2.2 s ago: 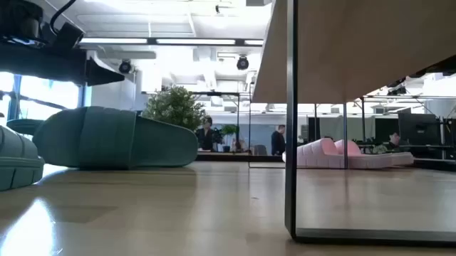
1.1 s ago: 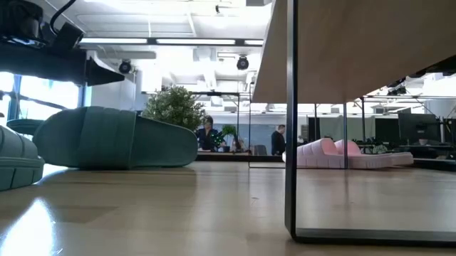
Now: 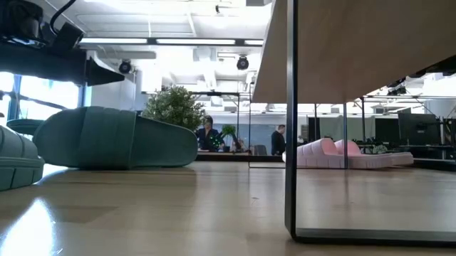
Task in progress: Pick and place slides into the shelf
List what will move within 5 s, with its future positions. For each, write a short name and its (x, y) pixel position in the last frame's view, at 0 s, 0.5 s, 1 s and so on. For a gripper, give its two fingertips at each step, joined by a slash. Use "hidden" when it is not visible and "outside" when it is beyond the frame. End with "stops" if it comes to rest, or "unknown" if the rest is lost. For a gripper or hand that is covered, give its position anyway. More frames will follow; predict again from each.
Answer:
robot's right gripper: (358, 62)/(358, 62) (358, 62)/(358, 62) (361, 32)/(361, 32) outside outside/(370, 0) outside/(370, 3) outside (281, 4)/(283, 11) (311, 72)/(315, 77) (342, 112)/(348, 116) (348, 129)/(359, 138)

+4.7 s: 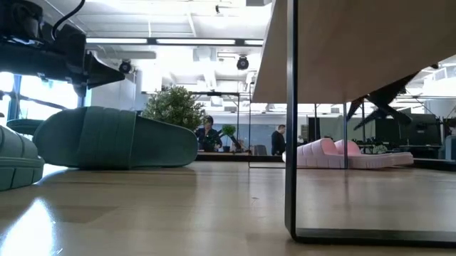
pink slide sandal: (363, 155) (363, 155) (363, 155) (364, 154) (364, 142) (356, 105) (331, 70) (305, 35) (282, 7) (269, 4) (274, 4)
robot's left gripper: (128, 78)/(128, 77) (128, 78)/(128, 77) (128, 78)/(128, 77) (128, 78)/(128, 77) (128, 75)/(128, 75) (128, 55)/(128, 55) (117, 17)/(117, 16) outside outside/(197, 4) (215, 17)/(213, 26) (204, 11)/(204, 18)
robot's right gripper: (347, 124)/(355, 129) (345, 130)/(356, 139) (338, 138)/(347, 146) (335, 146)/(340, 150) (335, 137)/(335, 137) (341, 85)/(341, 85) (340, 8)/(340, 8) outside outside (244, 0)/(244, 0) (258, 3)/(258, 3)

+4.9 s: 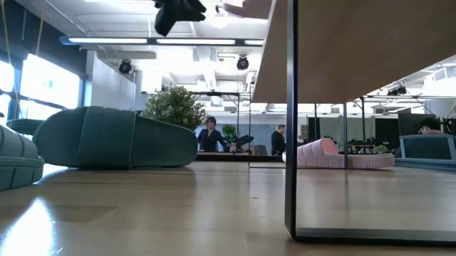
pink slide sandal: (274, 4) hidden hidden (435, 75) (426, 104) (413, 135) (398, 145) (389, 148) (388, 149) (389, 152) (390, 156)
robot's right gripper: (255, 2)/(255, 2) (293, 2)/(293, 2) outside (403, 47)/(403, 47) (393, 95)/(393, 95) (384, 129)/(384, 129) (366, 136)/(366, 136) (354, 135)/(354, 135) (346, 123)/(353, 134) (348, 124)/(359, 138) (370, 107)/(383, 116)

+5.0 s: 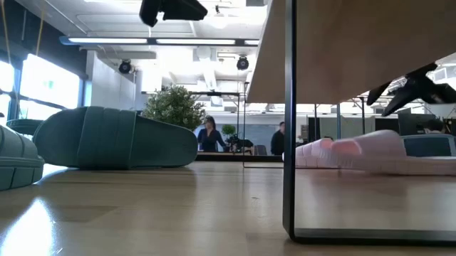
wooden shelf with black metal legs: (341, 107) (341, 107) (341, 107) (332, 107) (315, 107) (295, 107) (284, 107) (274, 107) (270, 107) stops
robot's left gripper: (207, 13)/(206, 18) (190, 31)/(182, 32) (207, 65)/(196, 65) (220, 69)/(210, 69) (233, 83)/(223, 92) (230, 86)/(221, 95) (210, 86)/(201, 93) (206, 86)/(195, 93) (207, 85)/(196, 92) (206, 85)/(196, 93) (201, 90)/(191, 97)
robot's right gripper: (370, 107)/(383, 116) (387, 81)/(396, 88) (408, 96)/(409, 96) (398, 93)/(398, 93) (389, 90)/(389, 90) (378, 88)/(378, 88) (358, 93)/(358, 93) (347, 104)/(347, 104) (348, 94)/(348, 94) (345, 93)/(345, 93) (379, 100)/(379, 100)

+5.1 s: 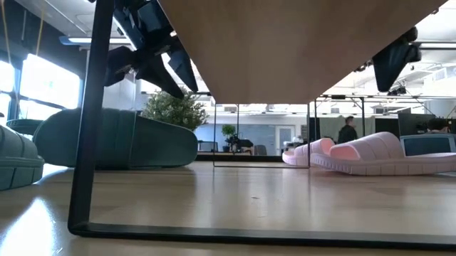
pink slide sandal: (390, 157) (390, 157) (374, 157) (354, 157) (333, 156) stops
pink slide sandal: (338, 156) (338, 156) (338, 156) (338, 156) (338, 156) (338, 156) (338, 156) (338, 156) (337, 156) (336, 156) (330, 134)
robot's left gripper: (198, 91)/(188, 98) (193, 72)/(183, 78) (190, 71)/(181, 77) stops
robot's right gripper: (383, 94)/(384, 94) (385, 122)/(396, 127) (352, 137)/(359, 142) (330, 137)/(334, 141) (327, 135)/(332, 140) (337, 130)/(349, 140) (336, 107)/(347, 116) (325, 126)/(334, 133) (319, 143)/(329, 150) (313, 146)/(318, 150) (309, 131)/(309, 131)

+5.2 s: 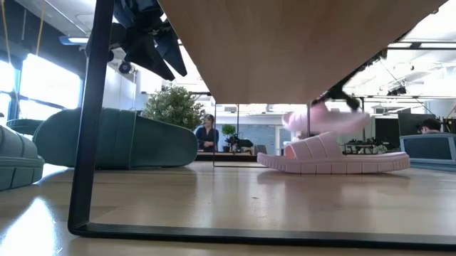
pink slide sandal: (327, 119) (360, 48) (420, 6) (436, 64) (419, 114) (397, 146) (380, 156) (373, 157) stops
robot's right gripper: (309, 107)/(309, 107) (320, 44)/(320, 44) (364, 7)/(364, 7) (427, 47)/(427, 47) (401, 95)/(401, 95) (379, 130)/(379, 130) (350, 135)/(350, 135) (341, 133)/(346, 139) (337, 128)/(348, 142) (341, 127)/(351, 140) (360, 123)/(370, 135)

